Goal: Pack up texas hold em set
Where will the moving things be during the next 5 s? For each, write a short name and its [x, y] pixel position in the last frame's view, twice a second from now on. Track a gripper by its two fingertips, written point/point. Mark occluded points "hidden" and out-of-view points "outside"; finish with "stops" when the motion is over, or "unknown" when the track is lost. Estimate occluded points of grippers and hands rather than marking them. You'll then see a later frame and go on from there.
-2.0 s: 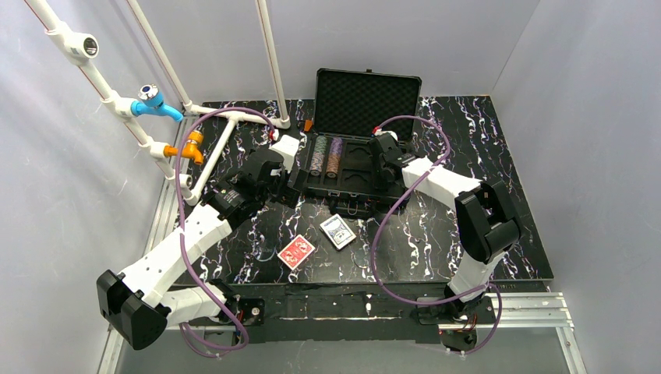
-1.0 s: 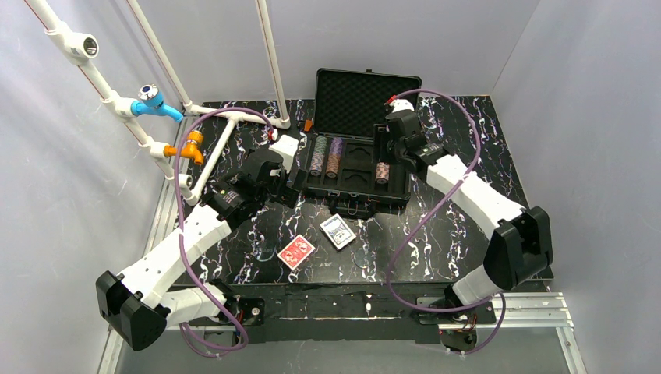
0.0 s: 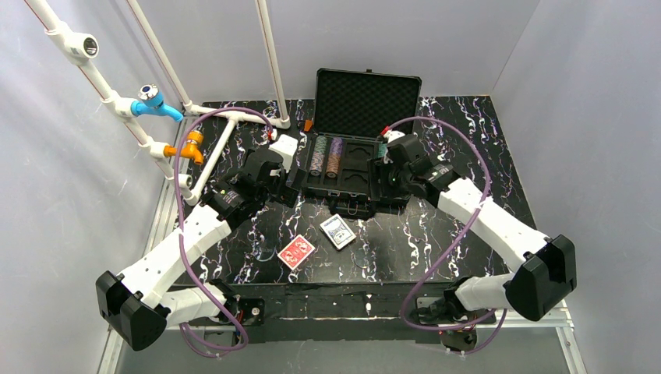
blue and white card deck: [338, 231] [338, 231] [338, 231] [338, 231] [338, 231] [338, 231] [337, 232] [335, 230] [328, 216] hidden [345, 179]
left gripper: [251, 155]/[299, 176] [241, 157]/[293, 175] [237, 166]/[287, 183] [235, 166]/[286, 183] [233, 167]/[284, 183] [231, 167]/[283, 183] stops
right gripper: [373, 190]/[397, 194] [339, 209]/[359, 223] [333, 214]/[351, 232] [329, 219]/[347, 238] [325, 224]/[343, 245] [322, 228]/[340, 249] [321, 229]/[339, 249] [319, 227]/[337, 245] [314, 210]/[333, 225] [329, 192]/[344, 210] [349, 170]/[349, 192]

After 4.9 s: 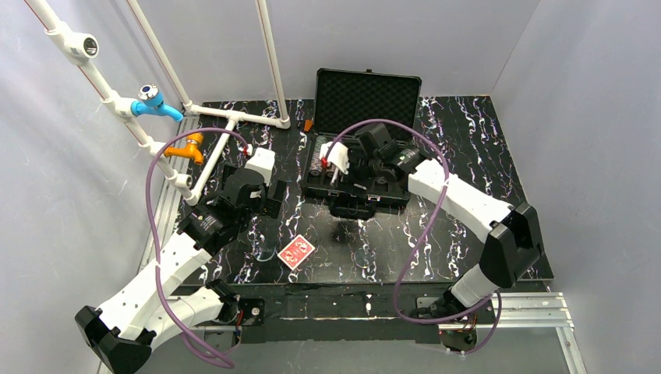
right gripper: [348, 172]/[349, 193] [352, 163]/[350, 185] [355, 162]/[351, 184] [359, 163]/[355, 185] [359, 165]/[356, 186] [359, 164]/[357, 187] [351, 164]/[359, 184] [341, 163]/[359, 179] [339, 160]/[362, 174] [342, 162]/[362, 170] [344, 165]/[359, 170]

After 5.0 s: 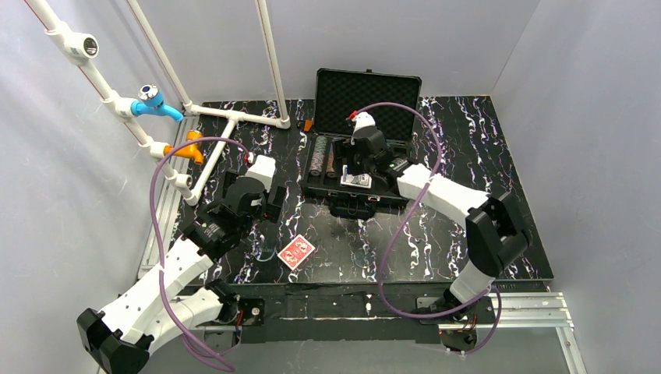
left gripper: [229, 176]/[281, 190] [231, 176]/[282, 191] [231, 176]/[282, 191] [231, 176]/[282, 191] [231, 176]/[282, 191] [231, 176]/[282, 191] [231, 176]/[282, 191] [228, 176]/[279, 190] [223, 176]/[275, 188] [213, 177]/[266, 185] [202, 180]/[256, 180]
right gripper: [344, 164]/[359, 169] [349, 170]/[359, 173] [349, 171]/[359, 175] [350, 173]/[360, 176] [349, 175]/[359, 178] [353, 182]/[364, 185] [346, 180]/[358, 186] [325, 185]/[342, 200] [308, 212]/[329, 231] [318, 215]/[331, 243] [310, 223]/[322, 250]

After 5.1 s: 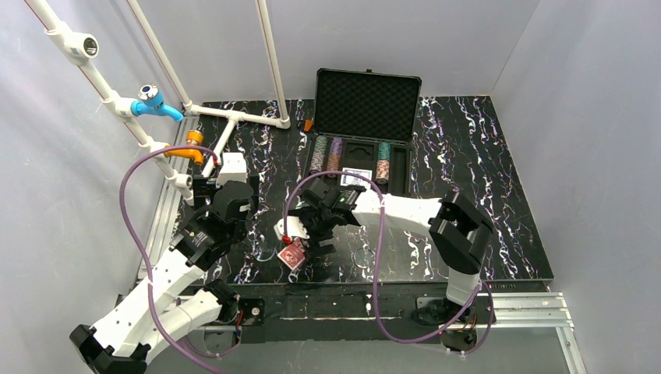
red card deck: [296, 252] [296, 252] [296, 252] [296, 252] [297, 252] [298, 250] [303, 246] [314, 239] hidden [334, 169] hidden
right gripper: [309, 224]/[321, 251] [298, 231]/[313, 256] [291, 234]/[306, 260] [290, 236]/[304, 261] [291, 237]/[304, 261] [293, 238]/[304, 261] [298, 235]/[309, 258] [312, 222]/[320, 245] [325, 190]/[328, 212] [337, 156]/[335, 179] [345, 136]/[343, 159]

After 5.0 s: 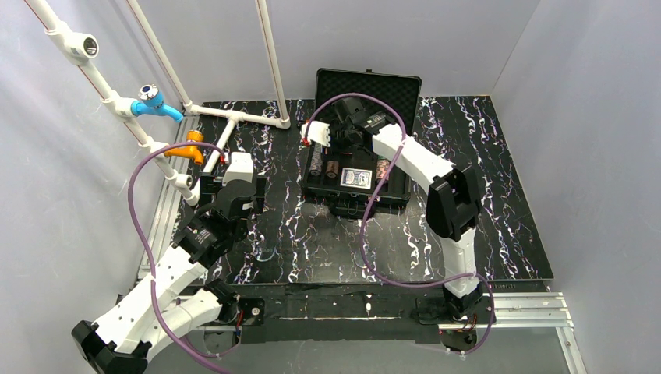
right gripper: [345, 136]/[343, 159] [352, 135]/[350, 157] [358, 135]/[356, 157] [360, 138]/[358, 159] [361, 138]/[359, 160] [361, 139]/[359, 160] [360, 139]/[358, 161] [359, 139]/[357, 161] [359, 138]/[357, 162] [354, 130]/[353, 155] [344, 123]/[354, 146]

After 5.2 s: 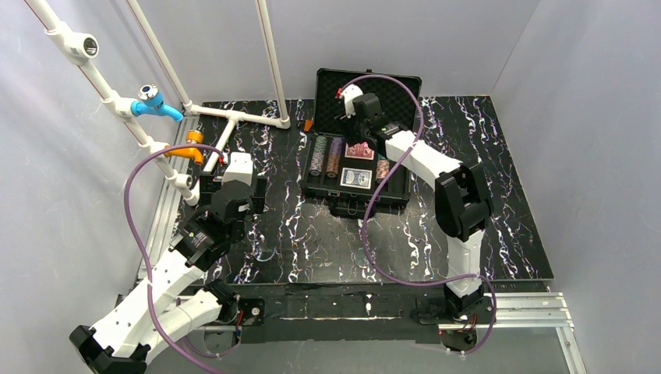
right gripper: [341, 121]/[354, 143] [353, 131]/[364, 143] [358, 139]/[367, 145] [360, 143]/[368, 148] [360, 148]/[369, 152] [359, 151]/[368, 155] [353, 153]/[362, 157] [353, 155]/[362, 160] [348, 164]/[358, 169] [342, 165]/[356, 172] [340, 160]/[358, 167]

